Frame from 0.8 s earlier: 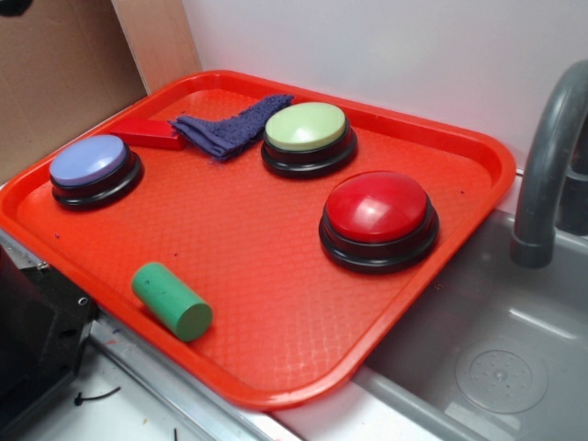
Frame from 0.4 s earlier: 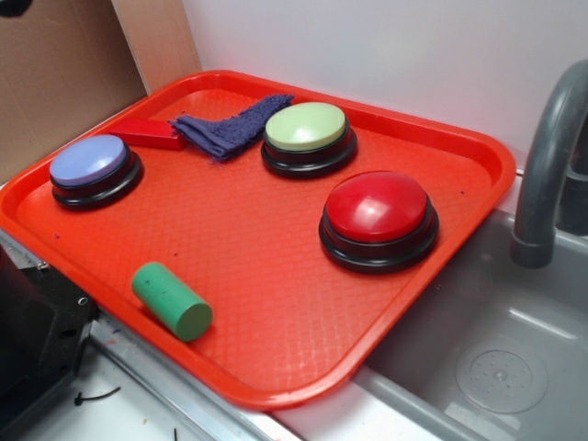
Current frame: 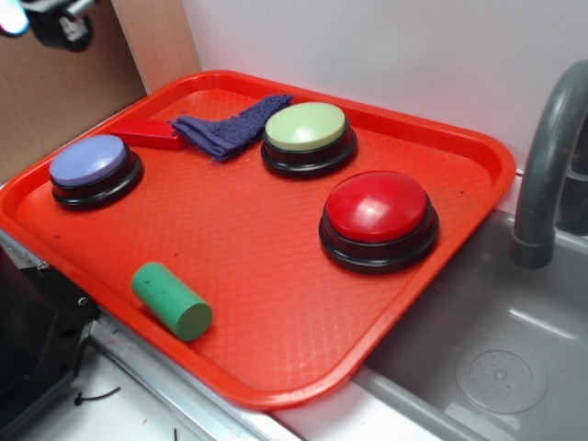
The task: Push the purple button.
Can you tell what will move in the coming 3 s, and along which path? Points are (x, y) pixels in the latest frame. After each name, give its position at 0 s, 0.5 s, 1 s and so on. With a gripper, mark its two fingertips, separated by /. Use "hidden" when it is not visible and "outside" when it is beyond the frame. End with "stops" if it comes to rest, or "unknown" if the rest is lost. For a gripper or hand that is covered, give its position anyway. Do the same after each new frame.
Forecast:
robot's right gripper: (28, 36)/(80, 46) (59, 102)/(103, 117) (86, 140)/(125, 160) (81, 139)/(119, 160) (70, 88)/(112, 110) (67, 63)/(110, 85) (78, 51)/(120, 73)

